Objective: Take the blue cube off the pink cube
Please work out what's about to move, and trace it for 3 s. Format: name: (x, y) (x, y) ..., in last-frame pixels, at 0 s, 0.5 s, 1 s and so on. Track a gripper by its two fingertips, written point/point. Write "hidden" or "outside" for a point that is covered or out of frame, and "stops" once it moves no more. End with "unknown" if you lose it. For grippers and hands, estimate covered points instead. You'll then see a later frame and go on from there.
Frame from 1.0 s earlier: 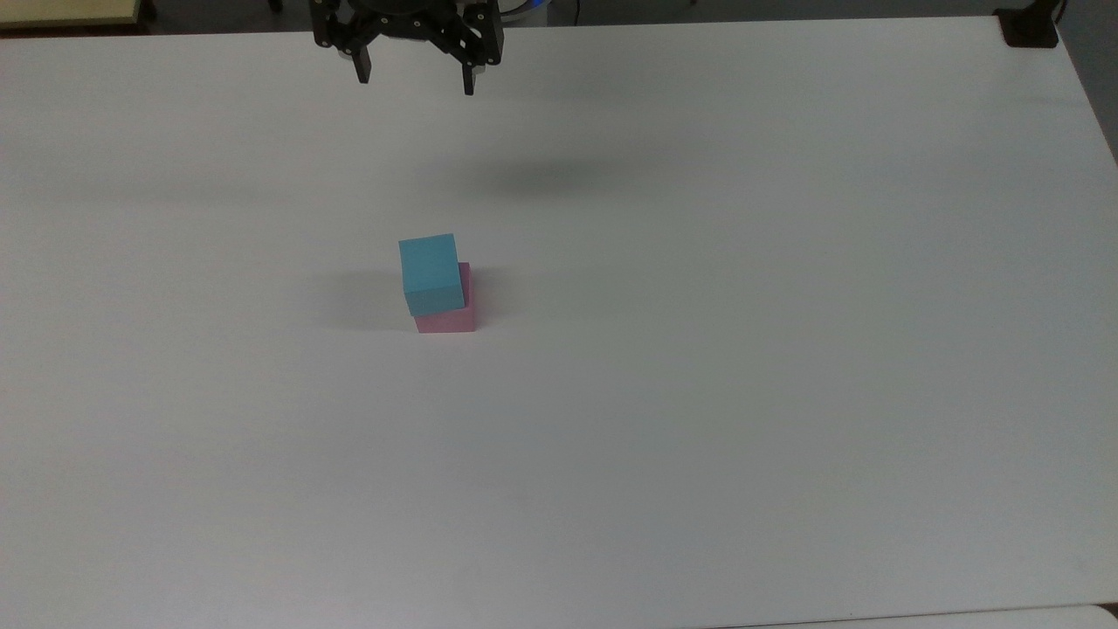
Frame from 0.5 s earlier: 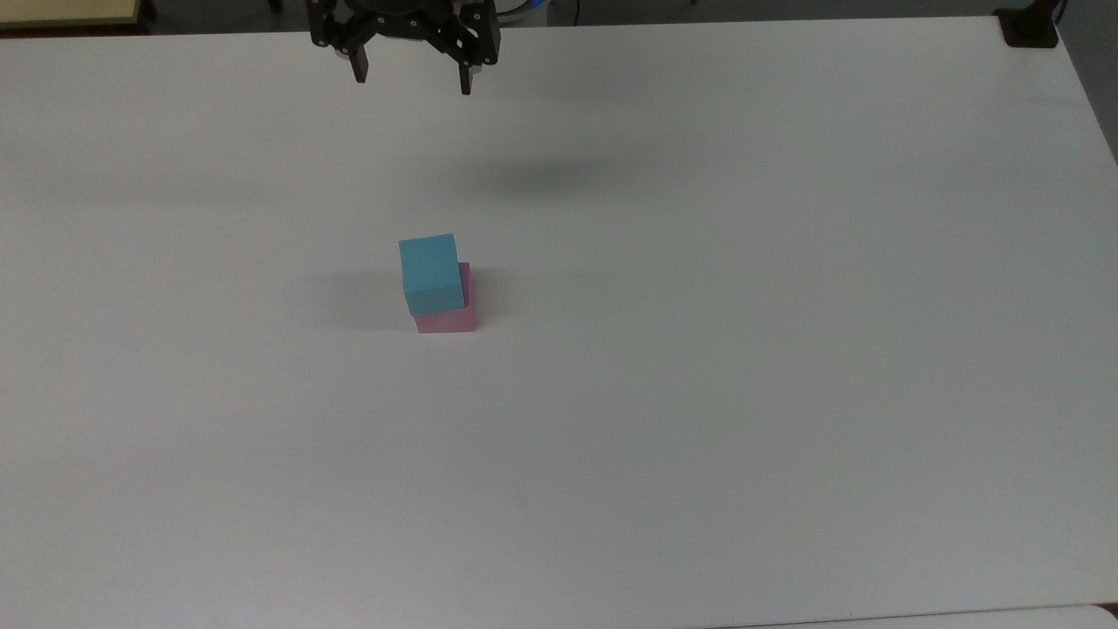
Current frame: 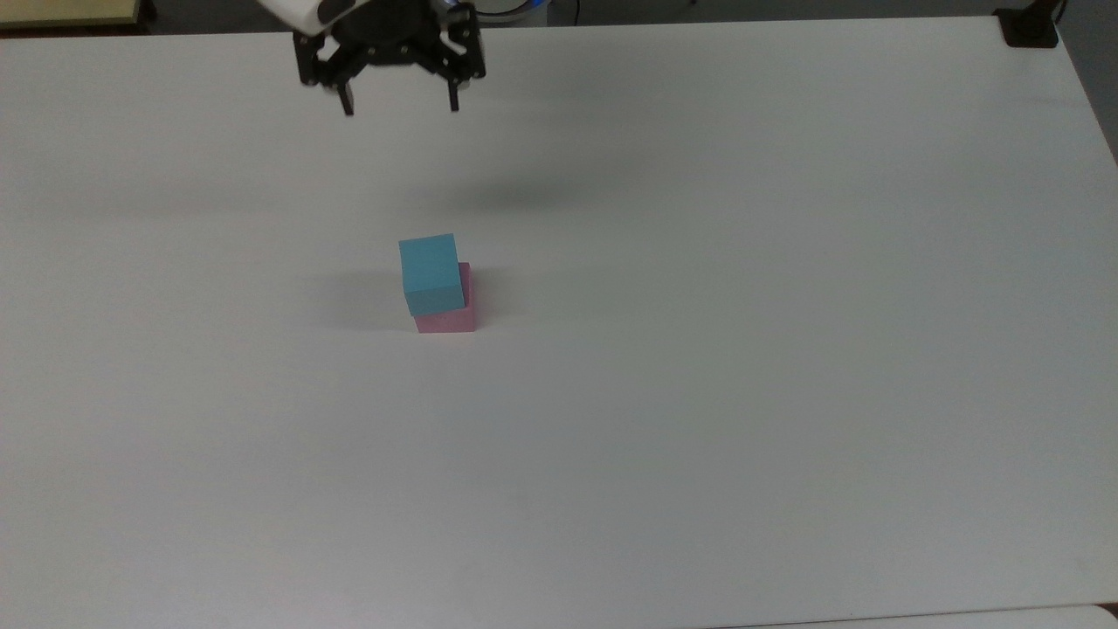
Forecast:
blue cube: (431, 274) (431, 274) (431, 274) (435, 273) (480, 270) (593, 269) (611, 276)
gripper: (356, 108)/(450, 105) (359, 230)/(444, 225) (377, 244)/(459, 237) (401, 269)/(470, 262) (443, 262)/(491, 258) (583, 260)/(628, 257) (570, 254)/(647, 249)

